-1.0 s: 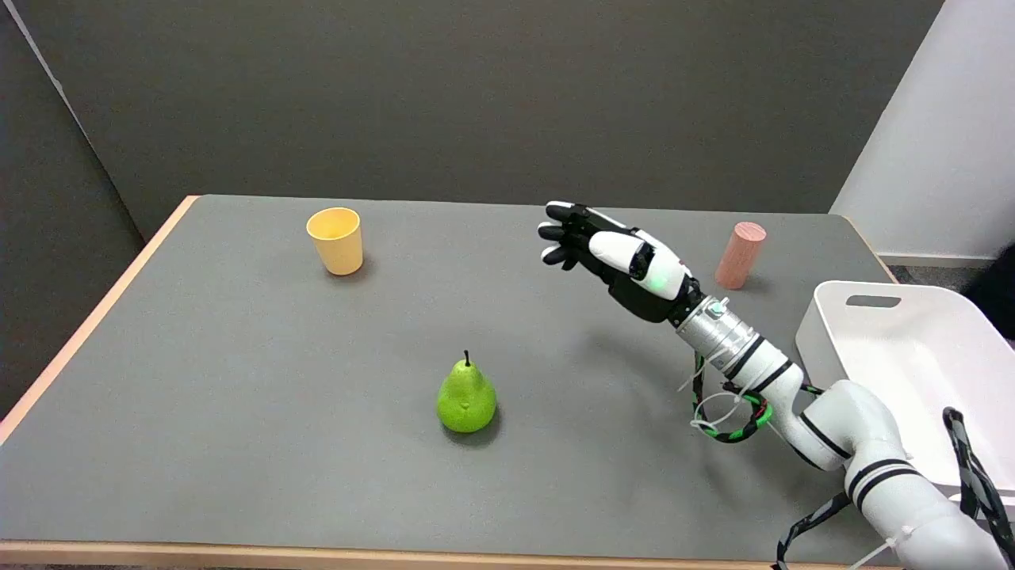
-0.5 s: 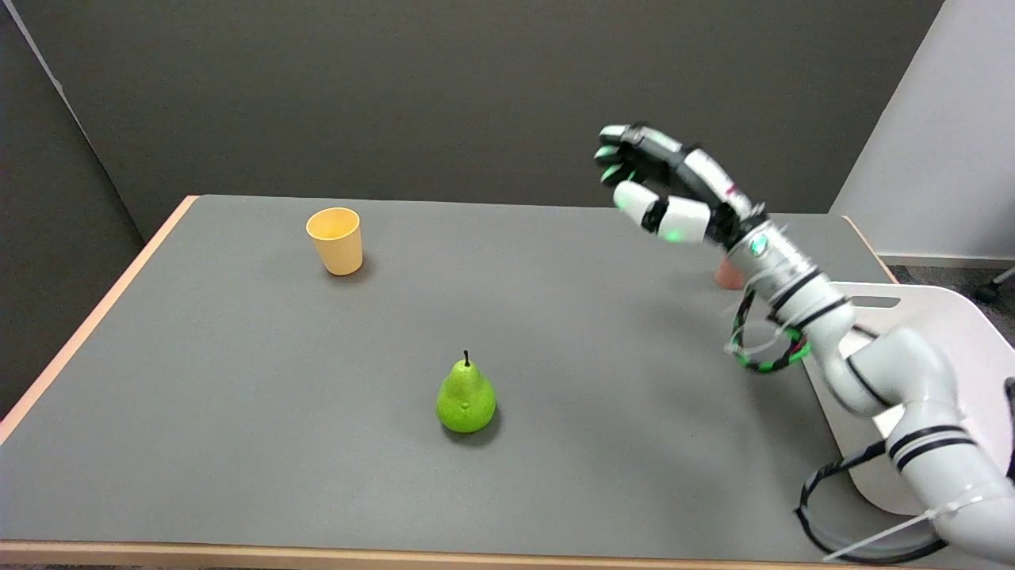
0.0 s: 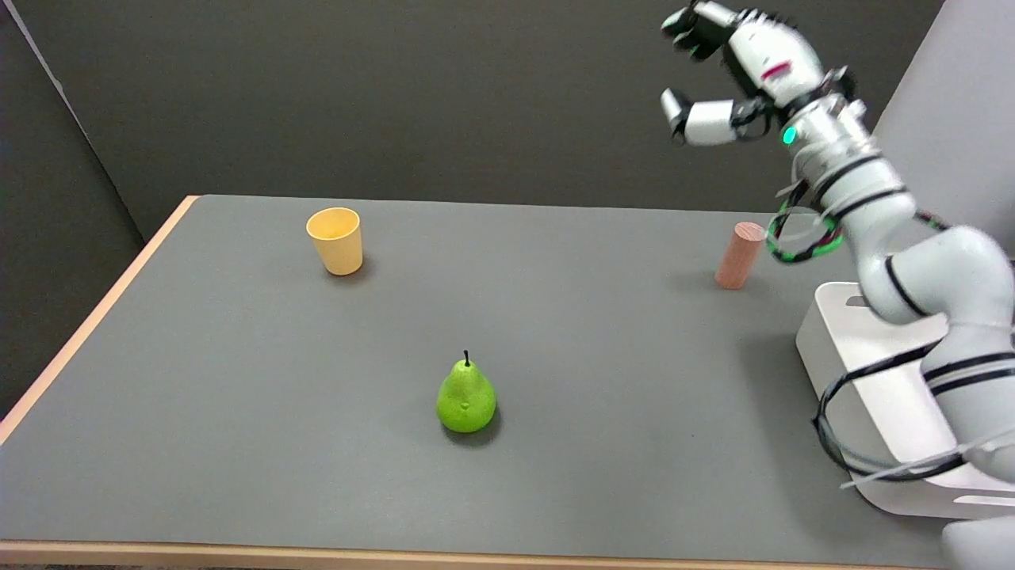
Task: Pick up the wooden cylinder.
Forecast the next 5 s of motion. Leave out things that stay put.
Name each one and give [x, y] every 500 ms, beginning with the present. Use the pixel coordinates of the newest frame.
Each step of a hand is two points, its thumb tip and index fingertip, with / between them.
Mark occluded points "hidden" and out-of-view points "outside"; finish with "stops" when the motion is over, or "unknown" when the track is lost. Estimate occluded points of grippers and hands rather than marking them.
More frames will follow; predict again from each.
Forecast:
wooden cylinder: [741, 255] [741, 255] [741, 255] [741, 255] [741, 255] [741, 255] [740, 255] [739, 256] [736, 258] [735, 249] [742, 211]
five-fingered robot hand: [666, 97]/[666, 28] [742, 67]/[766, 10] [757, 127]/[785, 64] [732, 187]/[761, 136] [739, 229]/[771, 187] [733, 236]/[763, 197] [728, 246]/[757, 210] [729, 258]/[753, 223] [730, 269]/[749, 234] [727, 262]/[743, 224] [736, 226]/[750, 184]

